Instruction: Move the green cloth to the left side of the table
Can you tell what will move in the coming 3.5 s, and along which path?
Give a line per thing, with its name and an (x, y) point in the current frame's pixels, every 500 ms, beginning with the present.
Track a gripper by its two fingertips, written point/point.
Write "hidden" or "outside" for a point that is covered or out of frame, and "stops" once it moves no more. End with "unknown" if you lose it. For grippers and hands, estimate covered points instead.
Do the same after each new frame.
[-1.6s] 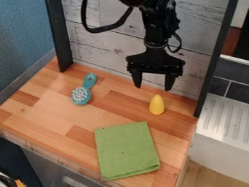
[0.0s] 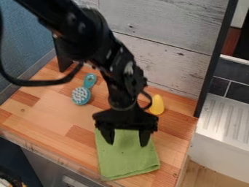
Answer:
green cloth: (126, 150) (126, 150) (118, 146) (100, 135) (86, 123) (72, 111) (58, 107) (48, 102)
teal brush: (84, 89) (84, 89) (84, 89) (84, 89) (82, 87) (77, 81) (68, 79) (58, 76)
black robot gripper: (111, 144)/(143, 146) (119, 150)/(149, 153) (113, 147)/(142, 151) (96, 134)/(124, 136) (82, 122)/(109, 120) (69, 111)/(94, 107) (54, 106)/(78, 100) (46, 102)/(69, 95)

